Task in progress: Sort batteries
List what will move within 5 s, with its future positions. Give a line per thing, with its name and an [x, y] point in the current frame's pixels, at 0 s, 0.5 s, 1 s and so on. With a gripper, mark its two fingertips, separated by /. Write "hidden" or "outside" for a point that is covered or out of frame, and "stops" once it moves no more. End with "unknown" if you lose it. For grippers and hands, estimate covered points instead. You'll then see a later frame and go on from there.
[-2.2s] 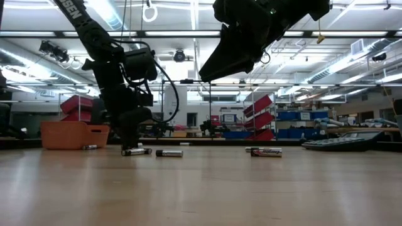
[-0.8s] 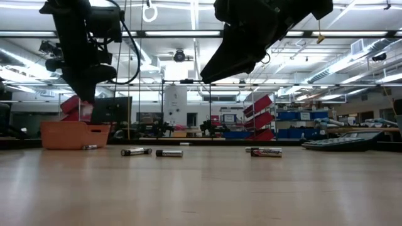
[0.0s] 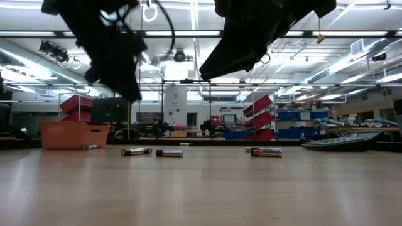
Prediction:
black and silver battery: [90, 148] [90, 148] [90, 148] [90, 148] [90, 148] [90, 148] [90, 148] [90, 148] [91, 148] [93, 148] [95, 136]
robot's left gripper: [134, 102]/[139, 101] [101, 132]/[108, 135] [89, 127]/[95, 132] [109, 124]/[112, 126] [105, 139]/[105, 139] [96, 137]/[96, 137] [96, 136]/[97, 137] [93, 136]/[99, 140] [89, 147]/[96, 150] [97, 150]/[98, 151] [102, 147]/[103, 147]

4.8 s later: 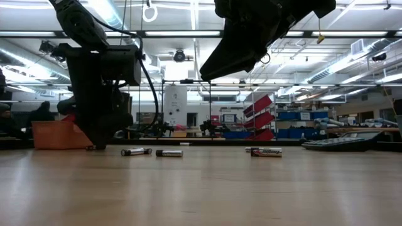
black and silver battery: [94, 148] [98, 118] [95, 101] hidden hidden hidden hidden hidden hidden hidden hidden
robot's left gripper: [99, 150]/[99, 150] [117, 130]/[117, 130] [91, 100]/[91, 100] [120, 102]/[120, 102] [135, 109]/[135, 110] [135, 131]/[131, 134] [142, 138]/[138, 143] [139, 143]/[134, 148] [142, 149]/[137, 154] [139, 152]/[137, 154] [140, 152]/[139, 152]
robot's right gripper: [203, 74]/[204, 78] [204, 75]/[205, 79] [209, 85]/[211, 89] [213, 91]/[214, 94] [213, 90]/[214, 93] stops

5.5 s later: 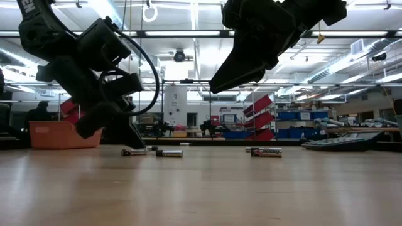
black and silver battery: [148, 148] [153, 110] [84, 109] [80, 112] hidden hidden hidden hidden hidden hidden hidden
black and silver battery: [134, 152] [134, 152] [134, 152] [134, 152] [134, 152] [134, 152] [134, 152] [136, 152] [141, 152] [179, 150] [239, 146]
robot's left gripper: [144, 147]/[144, 147] [148, 108]/[148, 108] [79, 108]/[80, 108] [74, 109]/[78, 109] [125, 60]/[126, 55] [129, 90]/[127, 88] [127, 132]/[128, 133] [127, 149]/[130, 156] [128, 159]/[128, 159] [132, 114]/[132, 114] [127, 71]/[127, 71]

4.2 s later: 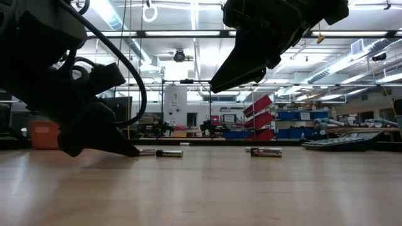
black and silver battery: [144, 152] [203, 148] [248, 146] [263, 144] [265, 144] [265, 144] [265, 144] [265, 144] [264, 144] [261, 144] [257, 144]
robot's left gripper: [130, 155]/[130, 156] [127, 86]/[127, 86] [126, 74]/[126, 74] [129, 84]/[129, 84] [142, 75]/[142, 75] [142, 65]/[142, 65] [140, 69]/[140, 69] stops
robot's right gripper: [214, 85]/[214, 89] [214, 85]/[214, 89] [215, 98]/[217, 101] [234, 98]/[237, 99] [253, 96]/[254, 96] [261, 110]/[261, 110] [263, 139]/[264, 139] [262, 138]/[263, 139] [264, 152]/[264, 152] [261, 134]/[261, 134] [256, 147]/[257, 147]

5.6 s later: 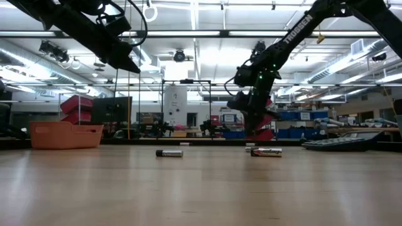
black and silver battery: [250, 144] [250, 144] [250, 144] [250, 144] [250, 144] [251, 144] [252, 144] [130, 147] [33, 150] [1, 150] [1, 150]
robot's left gripper: [138, 72]/[138, 72] [138, 72]/[138, 72] [139, 71]/[139, 71] [139, 71]/[139, 71] [139, 71]/[139, 71] [139, 71]/[139, 71] [142, 70]/[142, 70] [155, 65]/[155, 65] [111, 101]/[111, 101] [85, 82]/[85, 82] outside
robot's right gripper: [246, 135]/[246, 135] [232, 126]/[232, 126] [245, 131]/[245, 131] [248, 132]/[247, 130] [251, 143]/[250, 141] [254, 151]/[252, 150] [252, 145]/[252, 145] [203, 71]/[203, 71] [186, 79]/[186, 79] [193, 96]/[193, 96] [192, 97]/[192, 97]

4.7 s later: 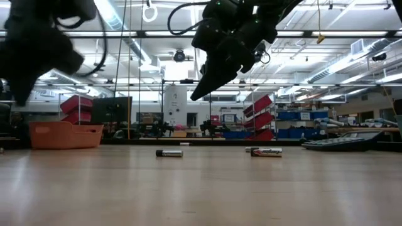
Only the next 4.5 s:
robot's left gripper: [21, 105]/[21, 105] outside outside outside outside [30, 139]/[30, 139] outside outside outside outside/[3, 148]
robot's right gripper: [193, 97]/[193, 97] [190, 94]/[190, 94] [189, 89]/[189, 89] [187, 85]/[187, 85] [186, 84]/[186, 84] [186, 84]/[186, 84] [186, 84]/[186, 84] [194, 90]/[194, 90] [204, 98]/[204, 98] [208, 99]/[208, 99]

